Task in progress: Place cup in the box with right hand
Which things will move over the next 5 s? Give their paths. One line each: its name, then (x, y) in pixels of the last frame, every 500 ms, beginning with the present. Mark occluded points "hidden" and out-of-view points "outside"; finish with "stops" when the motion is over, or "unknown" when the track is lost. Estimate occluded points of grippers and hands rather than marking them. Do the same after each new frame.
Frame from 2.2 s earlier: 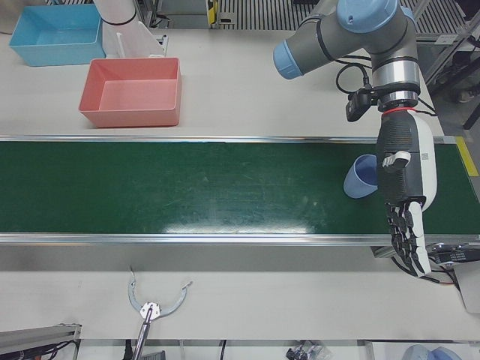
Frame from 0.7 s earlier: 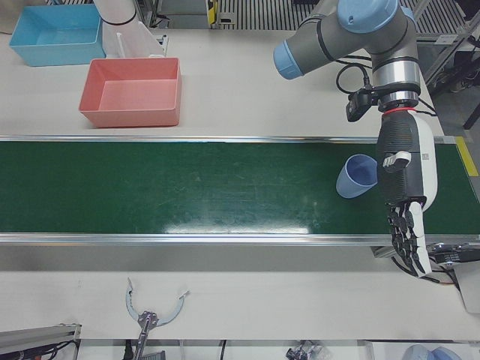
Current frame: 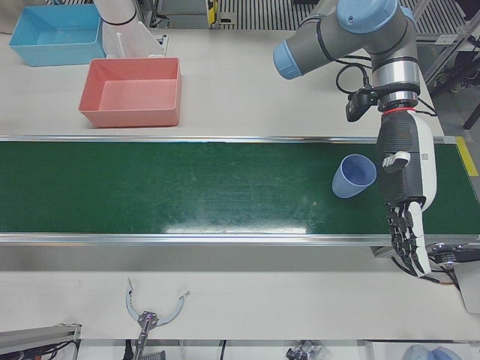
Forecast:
blue plastic cup: (354, 176) (352, 176) (349, 176) (347, 176) (345, 176) (343, 176) (341, 176) (338, 175) (335, 175) (332, 175) (330, 175)

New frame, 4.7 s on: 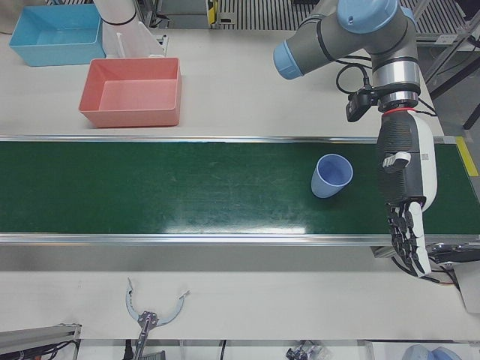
blue plastic cup: (331, 175) (330, 175) (328, 175) (325, 175) (322, 175) (320, 175) (317, 175) (314, 175) (311, 175) (309, 175) (306, 175)

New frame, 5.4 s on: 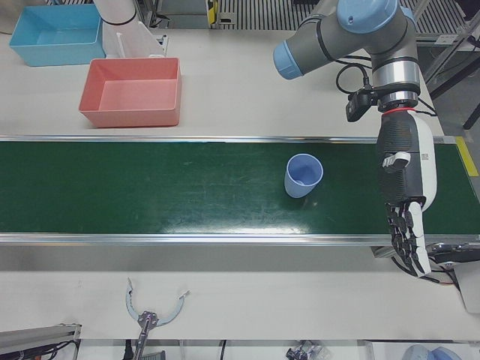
blue plastic cup: (304, 175) (301, 175) (298, 175) (295, 175) (293, 175) (290, 175) (288, 175) (286, 175) (283, 175) (280, 175) (277, 175)

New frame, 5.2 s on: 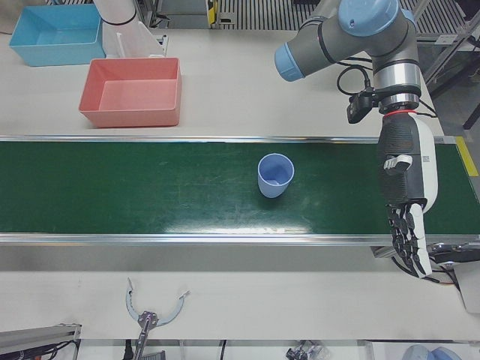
blue plastic cup: (275, 175) (273, 175) (270, 175) (267, 175) (264, 175) (262, 175) (259, 175) (256, 175) (253, 175) (250, 175) (248, 175)

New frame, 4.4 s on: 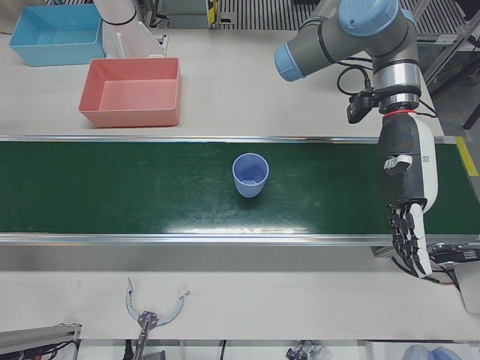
blue plastic cup: (251, 175) (248, 175) (245, 175) (243, 175) (240, 175) (237, 175) (235, 175) (232, 175) (229, 175) (226, 175) (223, 175)

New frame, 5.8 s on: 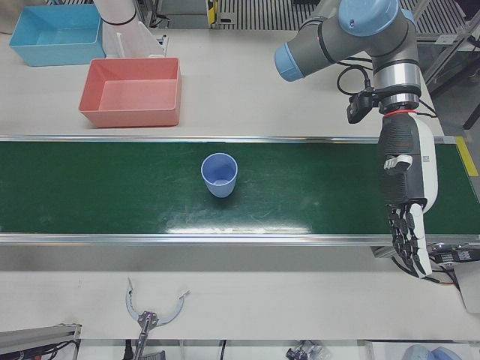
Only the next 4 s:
blue plastic cup: (220, 175) (217, 175) (213, 175) (210, 175) (207, 175) (204, 175) (202, 175) (199, 175) (196, 175)

